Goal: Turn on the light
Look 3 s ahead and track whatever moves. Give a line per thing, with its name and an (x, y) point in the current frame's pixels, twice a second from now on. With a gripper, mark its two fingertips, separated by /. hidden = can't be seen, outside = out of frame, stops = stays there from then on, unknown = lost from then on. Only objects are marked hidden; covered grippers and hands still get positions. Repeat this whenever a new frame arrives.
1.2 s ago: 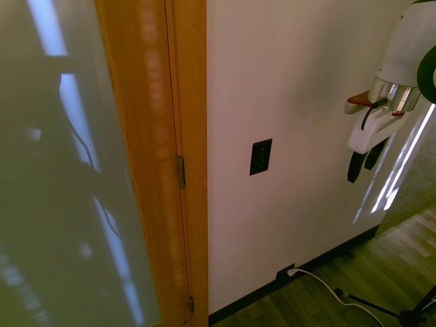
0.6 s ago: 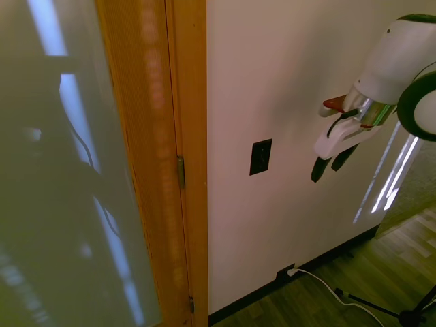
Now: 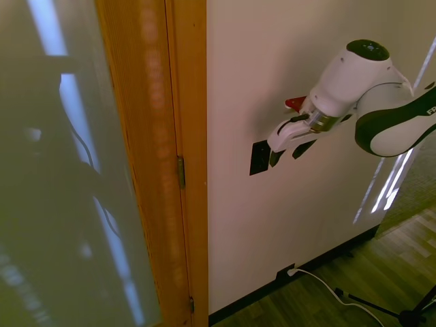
robot gripper: (271, 166)/(294, 158) (265, 168)/(288, 161) (258, 171)/(281, 163) (251, 173)/(275, 166) (256, 170)/(266, 167) (258, 167)/(262, 166) (262, 157)/(265, 157)

